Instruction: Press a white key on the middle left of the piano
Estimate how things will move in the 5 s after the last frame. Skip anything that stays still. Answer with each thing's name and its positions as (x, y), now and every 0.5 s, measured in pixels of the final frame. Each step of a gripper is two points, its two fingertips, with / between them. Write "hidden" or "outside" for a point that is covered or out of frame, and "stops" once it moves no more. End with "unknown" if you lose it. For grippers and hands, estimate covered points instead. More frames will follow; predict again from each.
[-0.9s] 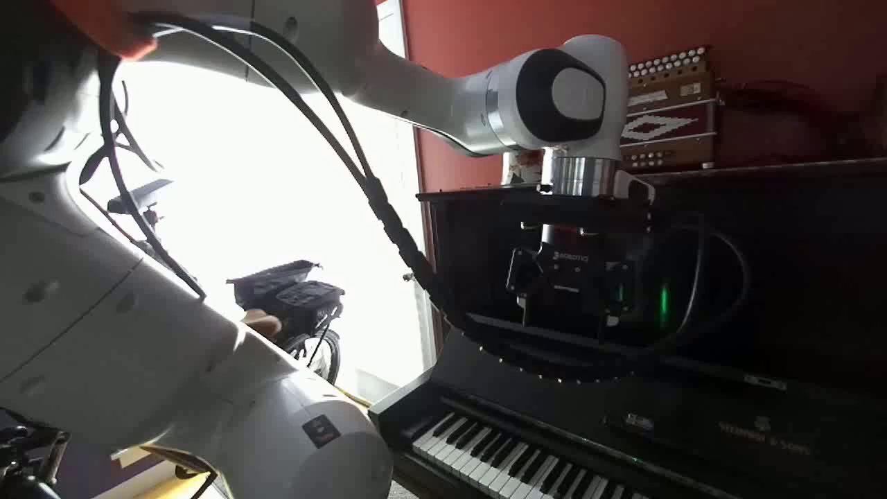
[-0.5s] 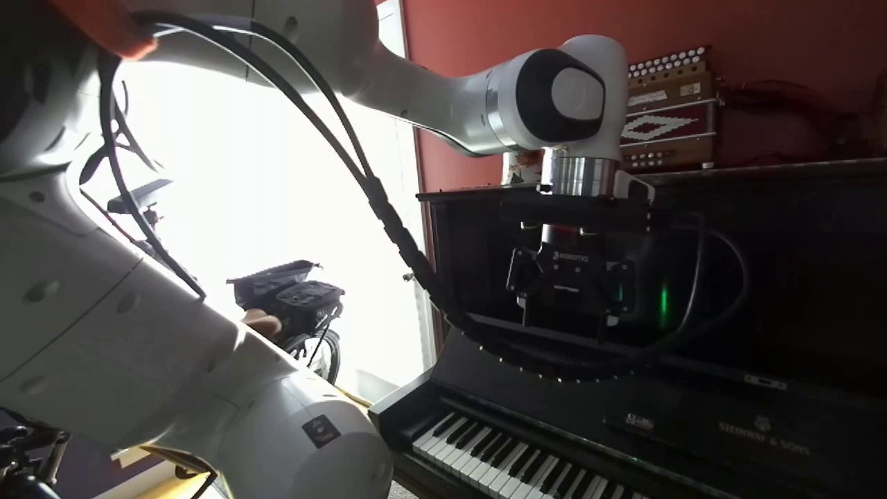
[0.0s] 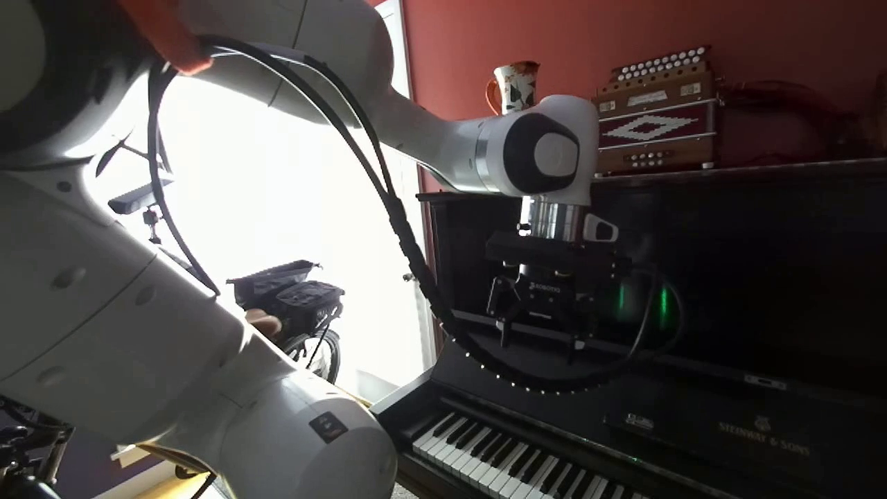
gripper: (570, 367)/(509, 351) (548, 400)/(494, 384) (546, 407)/(493, 391) (550, 404)/(498, 393) (573, 411)/(528, 407) (568, 451)/(551, 448) (554, 475)/(554, 475) (552, 488)/(551, 488) (552, 491)/(551, 491) outside outside

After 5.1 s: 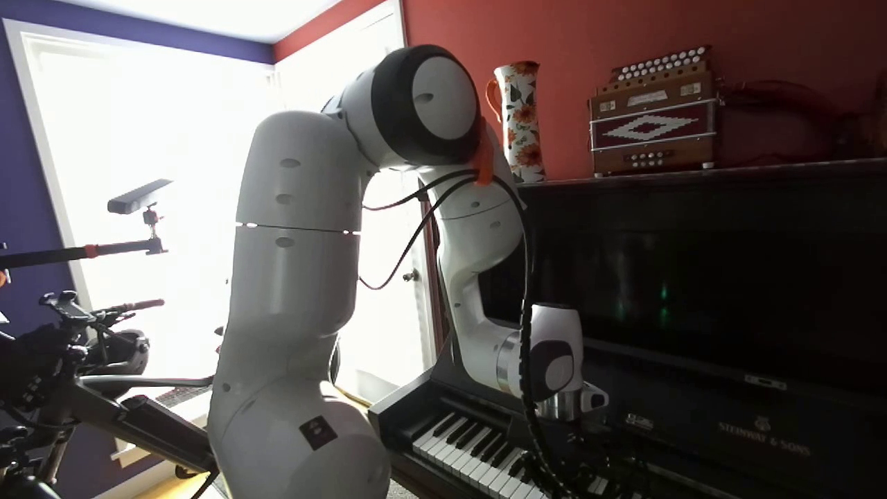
gripper: outside outside outside outside outside outside outside outside (577, 493)/(557, 486) (592, 475)/(544, 463) (593, 461)/(541, 449)

